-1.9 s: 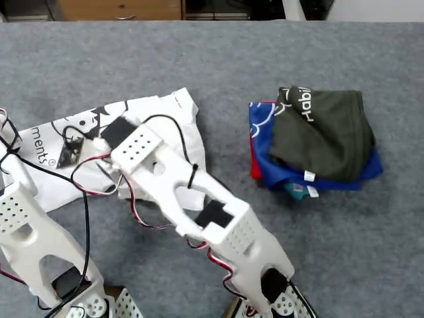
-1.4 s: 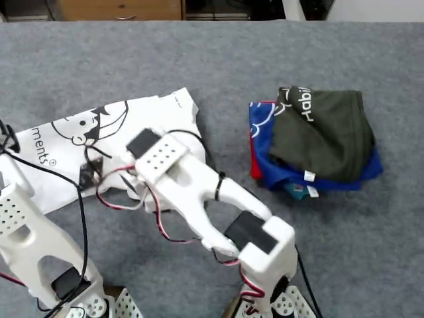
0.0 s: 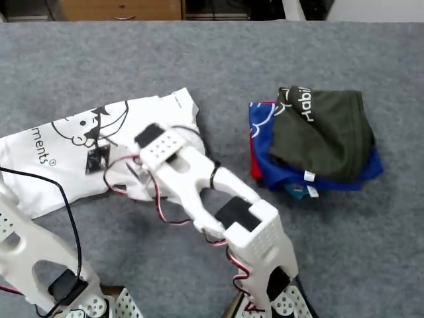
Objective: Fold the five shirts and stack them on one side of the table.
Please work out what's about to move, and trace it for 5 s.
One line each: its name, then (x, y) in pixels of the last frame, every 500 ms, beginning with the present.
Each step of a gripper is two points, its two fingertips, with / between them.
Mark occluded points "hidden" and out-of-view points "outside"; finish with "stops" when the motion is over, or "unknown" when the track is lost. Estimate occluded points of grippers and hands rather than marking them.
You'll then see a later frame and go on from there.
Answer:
white printed shirt: (103, 154) (100, 153) (98, 151) (97, 151) (98, 152) (99, 154) (98, 153) (96, 152) (94, 150) (95, 151) (98, 154)
right gripper: (147, 184)/(151, 180) (146, 166)/(150, 165) (145, 147)/(148, 149) (145, 144)/(147, 146) (145, 162)/(148, 161) (146, 180)/(149, 177) (146, 178)/(150, 175) (146, 163)/(150, 162) (146, 148)/(150, 149) (144, 154)/(148, 155) (141, 175)/(146, 173)

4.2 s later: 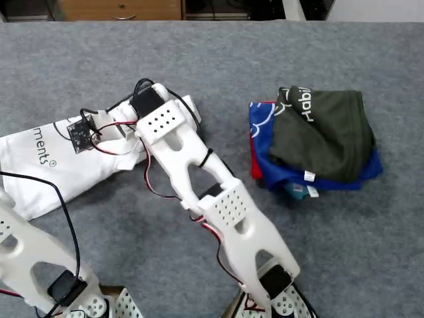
white printed shirt: (93, 150) (96, 153) (100, 155) (102, 158) (103, 158) (100, 155) (97, 153) stops
right gripper: (146, 142)/(150, 144) (143, 163)/(147, 162) (140, 183)/(145, 180) (141, 204)/(146, 198) (151, 196)/(155, 191) (154, 159)/(158, 156) (148, 137)/(151, 139) (138, 112)/(142, 130) (143, 113)/(147, 130) (135, 134)/(138, 144) (119, 138)/(122, 144)

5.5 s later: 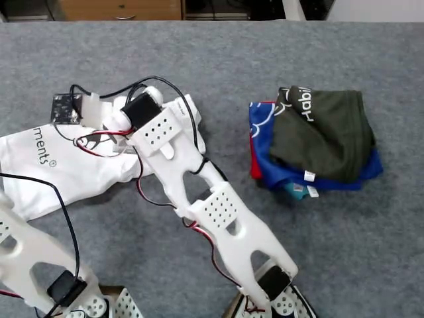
white printed shirt: (97, 152) (97, 152) (95, 152) (94, 151) (96, 151) (96, 150) (96, 149) (91, 151) (76, 157) (65, 159) (61, 161)
left gripper: outside outside outside outside (16, 182)/(11, 185) (16, 180)/(11, 184) (16, 179)/(11, 183) (10, 180)/(6, 183) outside outside (31, 149)/(26, 153)
right gripper: (122, 137)/(125, 142) (125, 166)/(129, 168) (122, 160)/(126, 162) (122, 147)/(125, 150) (144, 115)/(147, 120) (157, 111)/(160, 115) (166, 114)/(170, 117) (168, 115)/(172, 118) (168, 115)/(172, 118) (182, 106)/(186, 106) (191, 100)/(196, 98)

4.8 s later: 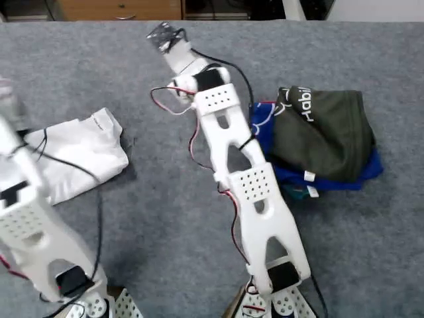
white printed shirt: (58, 161) (65, 160) (72, 159) (79, 158) (78, 157) (78, 157) (78, 157) (78, 157) (79, 157) (80, 158) (82, 158)
left gripper: (26, 150)/(22, 153) (37, 149)/(32, 152) (47, 148)/(42, 151) (57, 147)/(52, 150) (45, 158)/(30, 159) (20, 165)/(7, 166) outside outside outside outside outside
right gripper: (190, 101)/(195, 99) (193, 98)/(197, 97) (195, 96)/(200, 94) (198, 93)/(203, 91) (198, 93)/(203, 91) (198, 94)/(203, 92) (141, 113)/(145, 111) (90, 145)/(94, 142) (93, 153)/(97, 149) (104, 154)/(108, 151) (114, 155)/(118, 153)

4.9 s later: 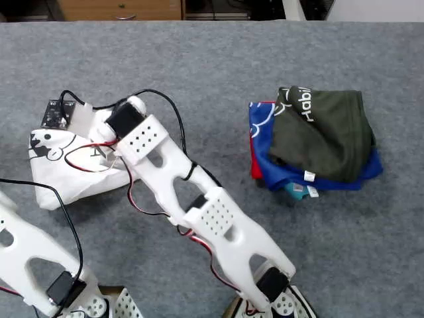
white printed shirt: (82, 158) (83, 158) (84, 160) (89, 166) (89, 166) (89, 166) (89, 166) (89, 166) (81, 159) (74, 153) (67, 147)
left gripper: outside outside outside outside outside (56, 126)/(34, 127) (43, 146)/(25, 137) (59, 158)/(43, 152) (47, 157)/(36, 154) (36, 156)/(28, 155) (25, 156)/(20, 157)
right gripper: (112, 156)/(116, 153) (122, 154)/(126, 151) (115, 158)/(119, 156) (116, 182)/(120, 179) (123, 172)/(127, 169) (167, 120)/(172, 117) (164, 123)/(168, 121) (171, 115)/(176, 112) (161, 118)/(165, 115) (150, 121)/(155, 118) (138, 126)/(144, 123)

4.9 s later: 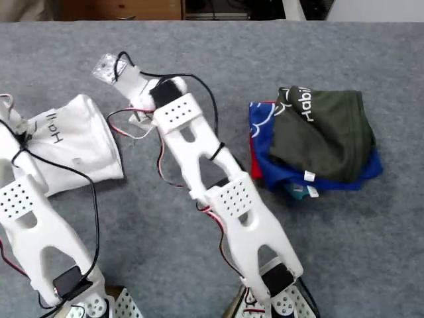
white printed shirt: (68, 148) (64, 146) (60, 144) (59, 145) (60, 145) (62, 148) (66, 148) (70, 146) (70, 146) (67, 146) (64, 149)
left gripper: (26, 156)/(22, 156) (19, 157)/(14, 158) (11, 158)/(7, 159) (11, 160)/(7, 161) (17, 161)/(12, 163) (18, 165)/(13, 166) (18, 166)/(14, 167) (18, 166)/(14, 168) (17, 168)/(13, 170) (15, 169)/(10, 171) (13, 171)/(9, 173)
right gripper: (142, 124)/(147, 121) (122, 133)/(133, 132) (101, 142)/(119, 142) (88, 156)/(109, 155) (91, 155)/(106, 155) (90, 163)/(98, 163) (100, 158)/(106, 158) (114, 148)/(119, 148) (110, 150)/(115, 150) (107, 152)/(112, 152) (104, 153)/(109, 152)

